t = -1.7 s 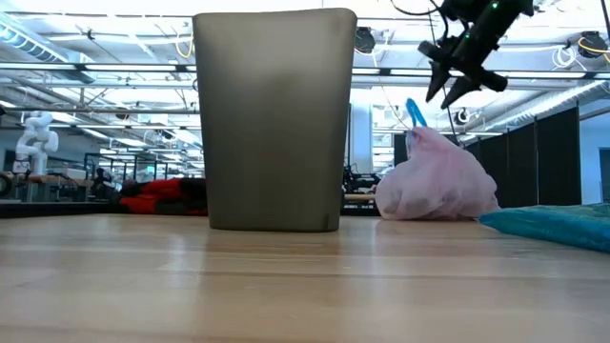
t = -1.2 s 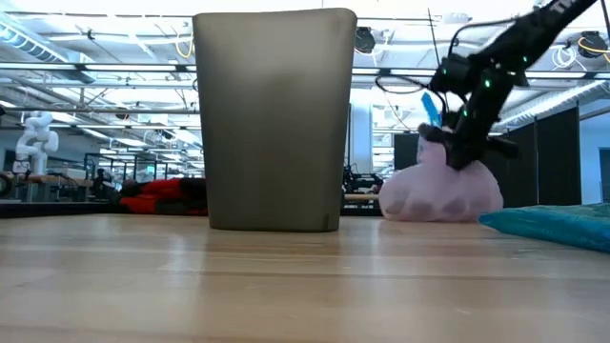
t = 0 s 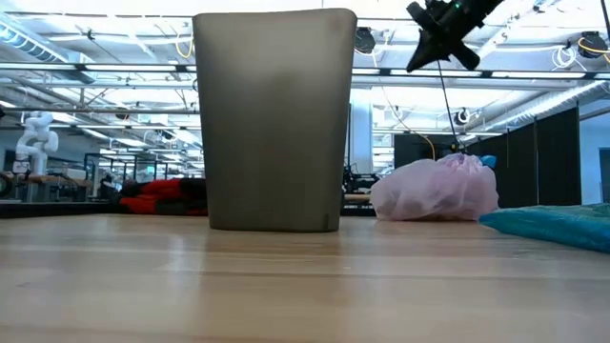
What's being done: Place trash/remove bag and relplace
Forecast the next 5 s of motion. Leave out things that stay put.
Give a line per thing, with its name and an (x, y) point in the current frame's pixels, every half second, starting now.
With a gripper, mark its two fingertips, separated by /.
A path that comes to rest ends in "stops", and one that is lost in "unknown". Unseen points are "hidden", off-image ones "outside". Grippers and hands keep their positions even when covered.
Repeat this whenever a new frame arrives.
teal plastic bin liner: (557, 225) (557, 225) (557, 225) (557, 225) (557, 225) (557, 225) (552, 224) (541, 221) (541, 227) (537, 218) (516, 172)
robot's right gripper: (406, 70)/(406, 70) (389, 40)/(389, 40) (430, 54)/(430, 54) (480, 110)/(489, 114) (530, 189)/(578, 183) (548, 213)/(570, 208) (540, 173)/(540, 173) (504, 155)/(523, 153) (479, 215)/(526, 201) (520, 216)/(533, 211) (492, 124)/(492, 124)

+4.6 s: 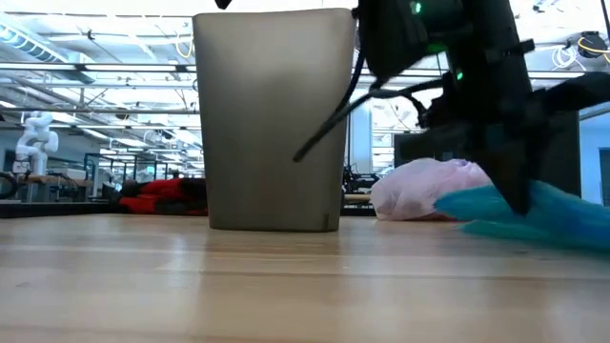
teal plastic bin liner: (536, 215) (511, 161) (458, 106) (382, 61) (347, 43) (335, 42) (335, 40) (339, 29) (333, 20) (290, 14) (283, 16)
robot's right gripper: (524, 207)/(526, 206) (471, 91)/(471, 91) outside outside outside outside outside outside outside outside outside

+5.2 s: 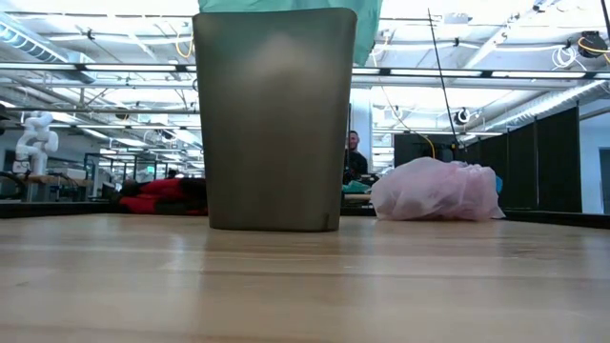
teal plastic bin liner: (290, 19) (282, 15) (277, 14) (273, 12) (269, 15) (268, 23) (267, 32) (273, 36) (273, 39) (267, 45) (267, 52)
robot's right gripper: outside outside outside outside outside outside outside (296, 24)/(296, 24) outside (298, 43)/(299, 43) (307, 19)/(311, 28)

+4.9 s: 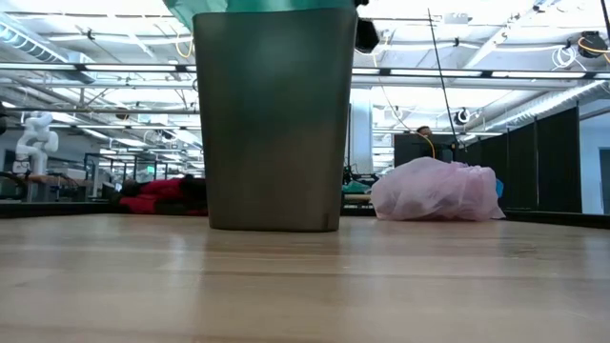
teal plastic bin liner: (267, 51) (267, 53) (269, 55) (268, 56) (268, 58) (271, 58) (274, 59) (276, 60) (276, 63) (274, 65) (268, 66)
robot's right gripper: (301, 33)/(303, 36) (304, 9)/(315, 31) outside/(327, 14) outside (309, 1)/(309, 1) (302, 78)/(302, 78) (321, 9)/(323, 12) (344, 12)/(351, 27) outside/(360, 13) outside outside

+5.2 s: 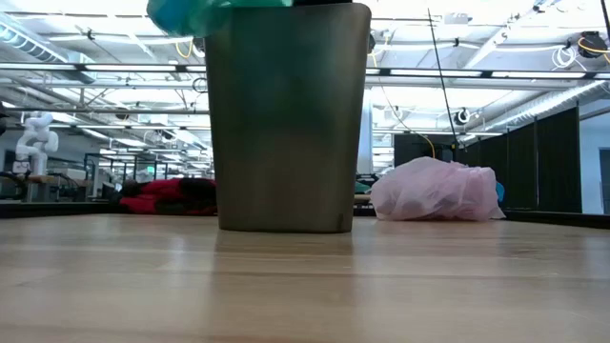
teal plastic bin liner: (265, 67) (271, 69) (277, 71) (282, 73) (283, 74) (284, 74) (286, 75) (289, 78) (290, 81) stops
gray trash bin: (286, 116) (294, 118) (302, 120) (307, 121) stops
robot's right gripper: (282, 38)/(282, 38) (314, 92)/(314, 92) (311, 69)/(311, 69) outside (288, 23)/(288, 24) (297, 63)/(297, 63) (330, 64)/(330, 64) outside outside outside outside/(322, 6)

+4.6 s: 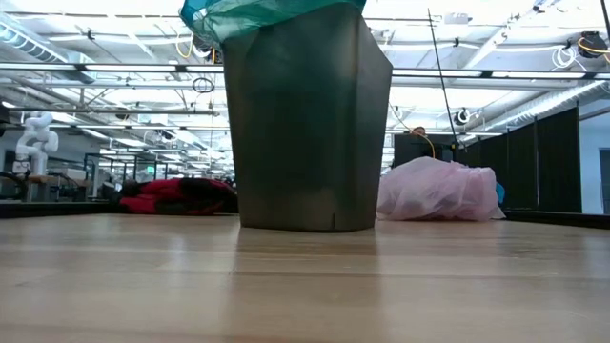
teal plastic bin liner: (292, 84) (294, 84) (304, 84) (304, 84) (304, 84) (306, 85) stops
robot's left gripper: outside outside (321, 6)/(321, 6) outside (277, 3)/outside (262, 55)/(263, 53) (272, 93)/(272, 93) (277, 87)/(277, 87) (272, 90)/(273, 83) (271, 99)/(273, 87) (273, 102)/(275, 91)
robot's right gripper: outside outside/(327, 7) (362, 32)/(362, 32) (362, 40)/(362, 40) (365, 40)/(365, 40) (366, 42)/(366, 42) (386, 84)/(386, 84) (383, 103)/(383, 103) (394, 96)/(394, 96) (392, 94)/(399, 98) (386, 37)/(397, 50)

